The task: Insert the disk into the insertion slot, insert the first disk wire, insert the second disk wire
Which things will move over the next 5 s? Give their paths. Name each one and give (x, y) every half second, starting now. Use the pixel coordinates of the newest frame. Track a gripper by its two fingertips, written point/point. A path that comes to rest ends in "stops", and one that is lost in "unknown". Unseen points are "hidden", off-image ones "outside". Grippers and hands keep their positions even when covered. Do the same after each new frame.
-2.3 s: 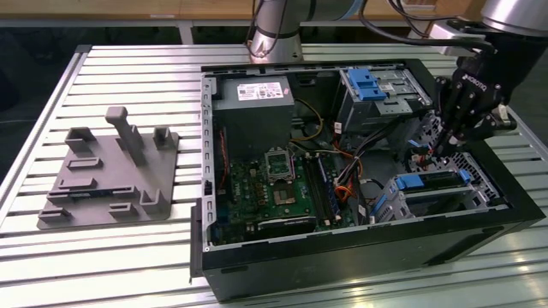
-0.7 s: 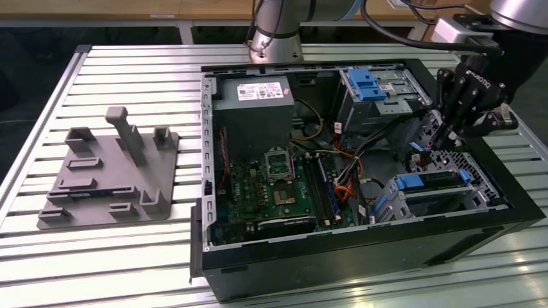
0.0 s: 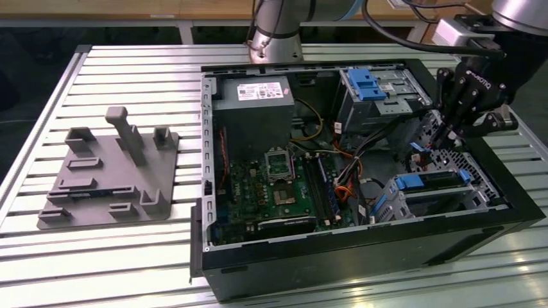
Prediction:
red and orange power cable with black connector: (428, 151) (429, 152) (429, 153) (430, 153) (431, 154) (431, 155) (432, 155) (433, 157) (434, 159) stops
gripper: (438, 143)/(440, 146) (438, 144)/(441, 147) (439, 145)/(442, 149) (441, 147)/(443, 151) (441, 148)/(443, 152) (442, 149)/(444, 153) (442, 149)/(444, 153) (445, 154)/(447, 157) (448, 159)/(451, 163) stops

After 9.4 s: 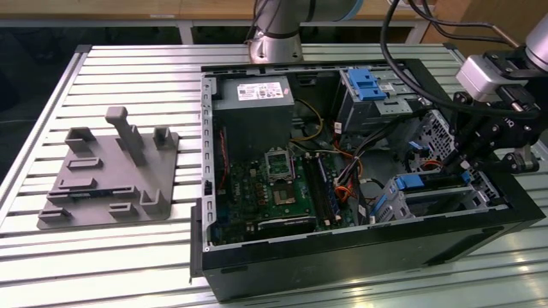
gripper: (449, 167)/(451, 171) (449, 168)/(451, 172) (448, 169)/(450, 173) (447, 170)/(450, 174) (446, 171)/(449, 175) (446, 171)/(448, 175) (445, 169)/(450, 177) (450, 160)/(458, 172) (458, 151)/(467, 163) stops

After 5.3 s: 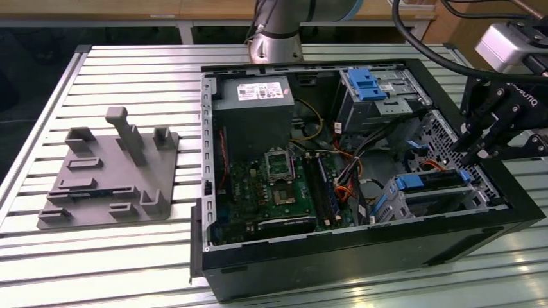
gripper: (459, 150)/(467, 162) (458, 149)/(467, 161) (454, 144)/(463, 155) (450, 139)/(459, 149) (445, 135)/(456, 148) (436, 132)/(450, 147) (426, 132)/(440, 147) (419, 135)/(432, 149) (419, 137)/(432, 150) stops

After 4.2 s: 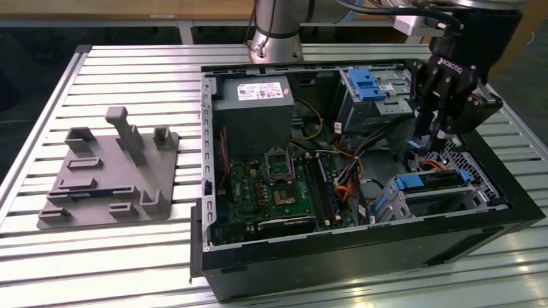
gripper: (418, 137)/(432, 150) (417, 138)/(431, 150) (417, 141)/(431, 153) (417, 143)/(431, 156) (415, 144)/(430, 156) (416, 145)/(427, 154) (418, 147)/(427, 153) stops

